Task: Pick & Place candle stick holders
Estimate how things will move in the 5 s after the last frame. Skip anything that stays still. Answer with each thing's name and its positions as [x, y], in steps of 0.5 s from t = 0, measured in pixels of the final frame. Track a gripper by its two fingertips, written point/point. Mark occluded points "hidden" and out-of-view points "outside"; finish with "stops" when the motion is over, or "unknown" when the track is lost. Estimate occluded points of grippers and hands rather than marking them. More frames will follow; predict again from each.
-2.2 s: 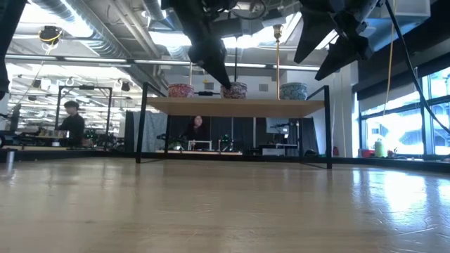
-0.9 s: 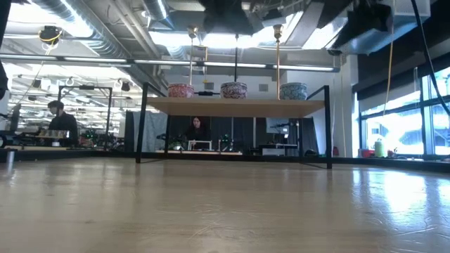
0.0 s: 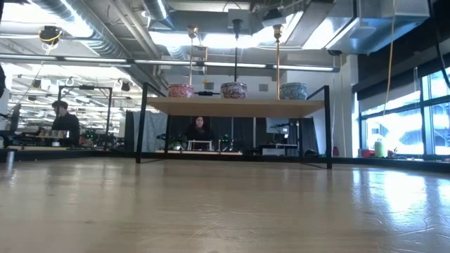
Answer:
robot's left gripper: outside outside outside outside outside outside outside outside outside [261, 4]/[261, 4] [267, 1]/[268, 1]
robot's right gripper: outside outside outside [359, 27]/[359, 27] [364, 38]/[364, 38] [377, 48]/[377, 48] [375, 32]/[375, 32] [366, 73]/[366, 73] [359, 83]/[359, 83] stops

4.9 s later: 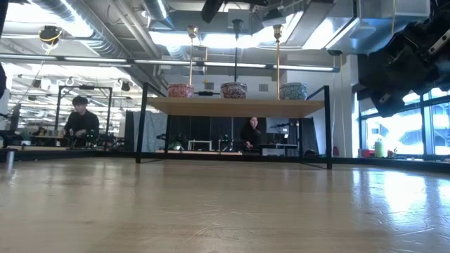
robot's left gripper: [267, 2]/[267, 2] outside outside outside outside outside outside outside outside outside [135, 12]/[135, 12]

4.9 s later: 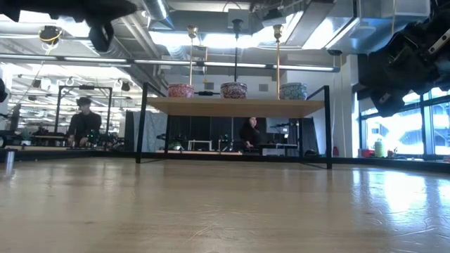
robot's left gripper: [137, 8]/[137, 8] [126, 14]/[126, 14] [117, 34]/[117, 34] [116, 58]/[116, 58] [111, 62]/[111, 61] stops

